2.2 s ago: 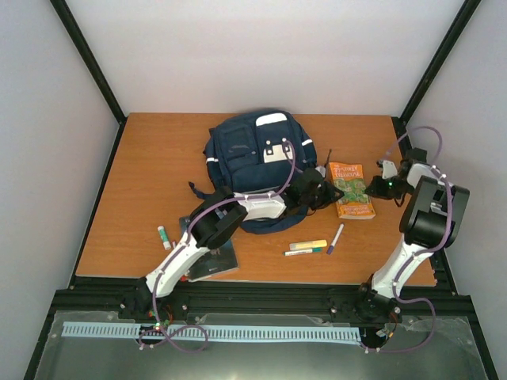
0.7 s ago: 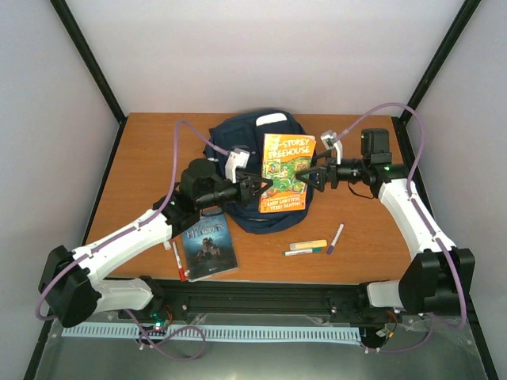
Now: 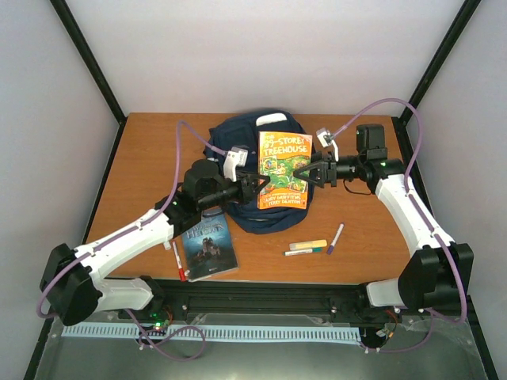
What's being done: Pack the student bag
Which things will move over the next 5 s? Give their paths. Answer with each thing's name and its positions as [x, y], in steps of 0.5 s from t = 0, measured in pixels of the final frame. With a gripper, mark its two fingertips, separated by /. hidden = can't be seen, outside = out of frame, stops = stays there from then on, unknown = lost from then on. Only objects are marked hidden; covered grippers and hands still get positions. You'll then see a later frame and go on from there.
orange paperback book: [284, 170] [283, 173] [284, 181] [287, 181] [300, 171] [324, 161] [341, 163] [346, 163] [347, 163] [348, 163] [345, 169]
robot's left gripper: [264, 176]/[268, 177] [260, 174]/[273, 177] [271, 175]/[275, 177] [275, 174]/[278, 174] [274, 171]/[276, 171] [258, 173]/[273, 175] [271, 201]/[283, 211] [278, 206]/[288, 215] [281, 209]/[285, 213] [284, 206]/[288, 211] [284, 192]/[285, 193]
robot's right gripper: [294, 174]/[294, 168] [293, 172]/[294, 171] [294, 179]/[294, 177] [293, 182]/[295, 176] [294, 180]/[294, 179] [325, 167]/[328, 166] [344, 169]/[348, 168] [348, 169]/[352, 168] stops

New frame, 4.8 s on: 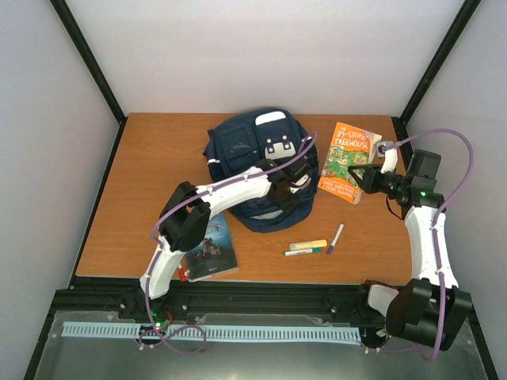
orange paperback book: [349, 163] [338, 179] [307, 211] [289, 216] [277, 205] [270, 197] [269, 196] [268, 196] [267, 196] [267, 191] [266, 179]
robot's left gripper: [285, 202]/[286, 203] [278, 167]/[279, 168] [276, 169]/[277, 170] [276, 168]/[277, 169] [276, 168]/[277, 169] [276, 169]/[277, 170] [271, 166]/[272, 166] stops
robot's right gripper: [350, 168]/[354, 168] [343, 177]/[345, 179] [309, 215]/[311, 217] [292, 220]/[295, 222] [280, 205]/[282, 207] [272, 194]/[276, 197] [281, 192]/[290, 191] [286, 216]/[292, 207] [282, 224]/[285, 210] [276, 223]/[277, 208] [269, 207]/[270, 195]

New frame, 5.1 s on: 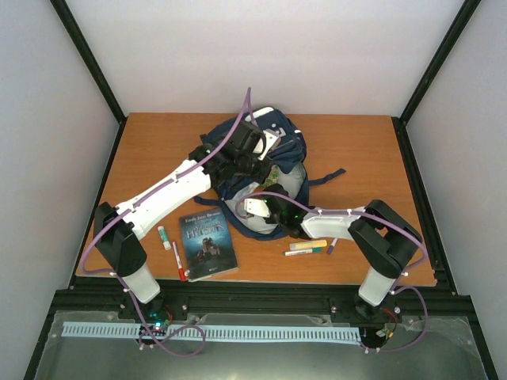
orange paperback book: [265, 174] [265, 162] [265, 162] hidden hidden hidden hidden hidden hidden hidden hidden
navy backpack: [254, 173] [254, 173] [254, 173] [256, 174] [257, 174] [257, 174] [257, 174] [257, 174] [257, 174] [260, 176] [290, 171]
robot's left gripper: [270, 165]/[271, 166] [270, 165]/[271, 166] [268, 166]/[271, 167] [275, 175]/[286, 180] [262, 140]/[286, 137] [256, 140]/[284, 128] [257, 141]/[284, 133] [211, 179]/[241, 189] [192, 174]/[223, 179] [188, 179]/[219, 181] [188, 181]/[219, 183]
robot's right gripper: [267, 203]/[268, 192] [269, 186]/[270, 176] [269, 203]/[270, 190] [279, 236]/[281, 219] [302, 206]/[313, 192] [306, 159]/[319, 152] [304, 158]/[316, 152] [298, 155]/[310, 149] [301, 140]/[312, 136] [301, 146]/[302, 146] [347, 156]/[352, 158]

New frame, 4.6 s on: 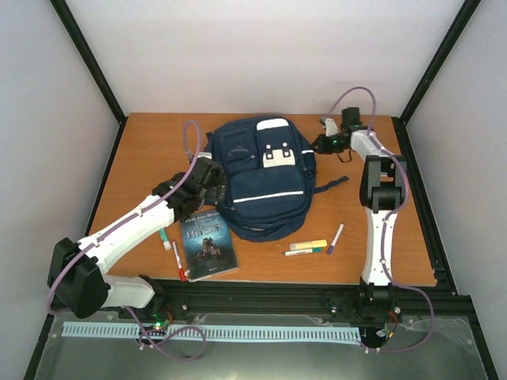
navy backpack: [261, 177] [292, 170] [292, 170] [292, 170] [292, 170] [292, 170] [292, 170] [293, 170] stops
dark blue Wuthering Heights book: [208, 244] [208, 244] [208, 244] [208, 244] [216, 240] [225, 237] [229, 235] [229, 234] [231, 232] stops
robot's left gripper: [187, 180]/[217, 182] [190, 181]/[221, 184] [183, 212]/[213, 211] [178, 242]/[207, 237] [186, 245]/[214, 239] [209, 234]/[234, 228] [197, 234]/[223, 226] [203, 244]/[225, 234] [210, 237]/[230, 226] [210, 232]/[229, 221] [214, 240]/[228, 228]
robot's right gripper: [310, 149]/[311, 149] [346, 159]/[353, 162] [298, 177]/[308, 170] [260, 231]/[266, 224] [258, 236]/[263, 230] [257, 237]/[262, 231] [251, 234]/[256, 227] [250, 236]/[254, 231] stops

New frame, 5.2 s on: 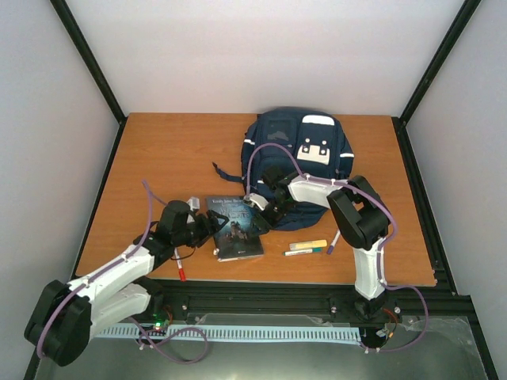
dark blue Wuthering Heights book: [234, 229] [234, 229] [233, 226] [227, 199] [247, 177] [269, 154] [286, 153] [291, 151] [293, 152] [302, 153] [315, 165]
robot's left gripper: [217, 230]/[229, 220] [221, 231]/[230, 223] [222, 227]/[225, 225] [216, 203]/[221, 201] [233, 181]/[237, 180] [255, 156]/[258, 156] [272, 156]/[273, 155] [275, 154]/[277, 153] [277, 153]/[279, 152] [271, 155]/[279, 152] [250, 153]/[261, 149]
robot's right gripper: [249, 237]/[255, 232] [248, 237]/[254, 232] [247, 238]/[252, 233] [249, 231]/[255, 223] [289, 187]/[305, 173] [307, 172]/[318, 166] [303, 171]/[305, 166] [302, 172]/[301, 170] [303, 170]/[303, 170] [309, 169]/[310, 169] [324, 186]/[327, 184]

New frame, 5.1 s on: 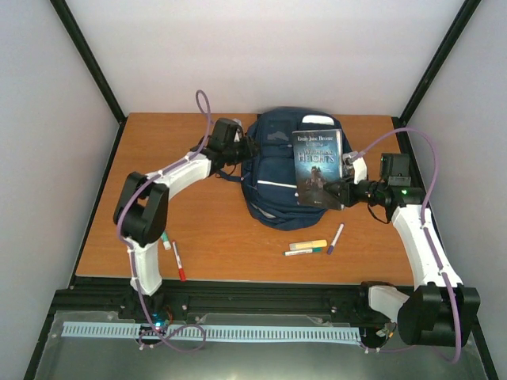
navy backpack: [295, 168] [295, 168] [295, 168] [284, 168] [248, 166] [241, 166] stops
dark blue Wuthering Heights book: [318, 169] [323, 173] [324, 174] [325, 174] [326, 174] [329, 174] [339, 173] [343, 173] [343, 173] [338, 173] [328, 172]
robot's left gripper: [247, 152]/[259, 147] [242, 144]/[253, 140] [243, 142]/[251, 140] [235, 148]/[235, 148] [186, 168]/[192, 163] [195, 150]/[209, 143] [267, 177]/[278, 183] [270, 196]/[280, 204] [271, 199]/[280, 207] [273, 199]/[274, 199] [266, 173]/[267, 174]
robot's right gripper: [325, 186]/[329, 184] [330, 191]/[334, 189] [331, 191]/[335, 189] [332, 191]/[336, 189] [332, 191]/[337, 189] [332, 191]/[337, 189] [342, 189]/[348, 188] [346, 189]/[352, 188] [346, 190]/[351, 189] [346, 190]/[351, 189] [333, 188]/[337, 188]

